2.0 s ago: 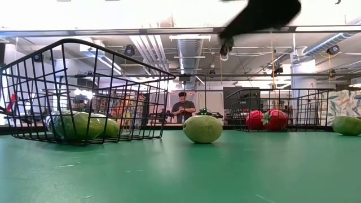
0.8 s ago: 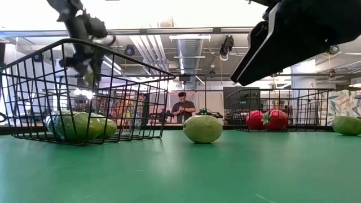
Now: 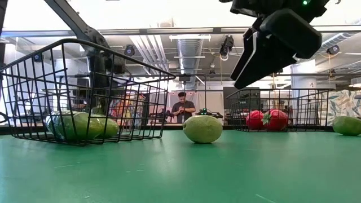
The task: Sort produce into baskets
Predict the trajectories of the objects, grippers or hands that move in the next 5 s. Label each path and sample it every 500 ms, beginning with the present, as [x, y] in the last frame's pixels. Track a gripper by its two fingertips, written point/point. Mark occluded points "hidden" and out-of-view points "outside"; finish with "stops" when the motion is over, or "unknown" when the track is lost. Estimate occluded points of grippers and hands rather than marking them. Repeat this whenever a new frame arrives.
green lime: [202, 129] [202, 129] [202, 129] [198, 120] [201, 98] [197, 111] [191, 126] stops
robot's left gripper: [98, 116]/[105, 116] [96, 123]/[106, 124] [115, 93]/[125, 89] [135, 61]/[143, 53] [147, 50]/[152, 41] [147, 56]/[153, 49] [145, 68]/[151, 62] [167, 71]/[170, 67] [190, 88]/[193, 86] [193, 115]/[196, 114] [190, 124]/[193, 125]
robot's right gripper: [237, 87]/[233, 79] [238, 95]/[234, 86] [215, 116]/[209, 109] [209, 137]/[204, 129] [212, 107]/[211, 103] [194, 121]/[196, 121] [194, 129]/[197, 127] [210, 104]/[211, 101] [234, 78]/[238, 78] [243, 80]/[246, 82] [240, 77]/[243, 80]

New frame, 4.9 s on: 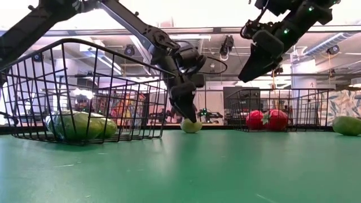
green lime: [191, 126] [191, 125] [194, 119] [177, 86] [128, 81] hidden hidden hidden hidden hidden hidden
green lime: [348, 126] [348, 126] [348, 126] [348, 126] [348, 126] [348, 126] [348, 126] [343, 126] [328, 126] [301, 122] [266, 125]
robot's left gripper: [192, 122]/[195, 122] [186, 126]/[186, 129] [191, 123]/[192, 124] [181, 86]/[182, 85] [120, 78]/[124, 78] [98, 108]/[103, 109] [85, 118]/[91, 120] [89, 99]/[97, 100] [119, 45]/[122, 38] outside outside
robot's right gripper: [240, 77]/[243, 80] [239, 77]/[243, 80] [244, 81]/[248, 83] [246, 83]/[250, 86] [260, 91]/[268, 94] [308, 103]/[322, 101] [320, 113]/[338, 107] [345, 135]/[360, 124] [319, 130]/[328, 126] [279, 116]/[285, 119] [272, 122]/[274, 131]

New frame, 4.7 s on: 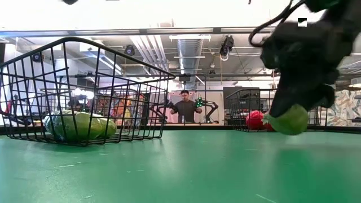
green lime: [288, 119] [252, 129] [196, 130] [187, 134] [188, 134] [190, 134] [191, 134] [192, 134] hidden [104, 50] [93, 82]
green cucumber: [74, 126] [74, 126] [74, 126] [74, 126] hidden hidden hidden hidden [86, 125] stops
robot's left gripper: outside outside outside outside [95, 152]/[54, 167] [156, 138]/[159, 156] [192, 133]/[202, 148] [205, 142]/[212, 150] outside [112, 48]/[117, 50] [88, 88]/[94, 90]
robot's right gripper: [273, 115]/[279, 122] [233, 124]/[239, 131] [176, 142]/[191, 141] [176, 137]/[194, 134] [223, 44]/[223, 74] [269, 20]/[252, 65] [288, 11]/[263, 65] [298, 22]/[269, 71] [295, 42]/[267, 78] [287, 60]/[259, 82] [341, 59]/[279, 86]

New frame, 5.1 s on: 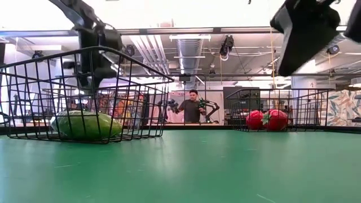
green lime: [90, 90] [97, 113] hidden hidden hidden hidden hidden hidden hidden hidden hidden
robot's left gripper: [88, 94]/[94, 95] [92, 120]/[98, 122] [88, 116]/[96, 121] [112, 73]/[119, 68] [107, 39]/[100, 26] [104, 32]/[96, 19] [96, 34]/[87, 20] [97, 41]/[87, 27] [97, 42]/[87, 30] [97, 62]/[87, 51] [97, 66]/[88, 56]
robot's right gripper: [352, 37]/[283, 74] outside [248, 4]/[233, 16] [203, 65]/[203, 65] [231, 35]/[231, 35] [267, 35]/[267, 35] [285, 48]/[285, 48] [288, 58]/[288, 58] [294, 54]/[294, 54] stops

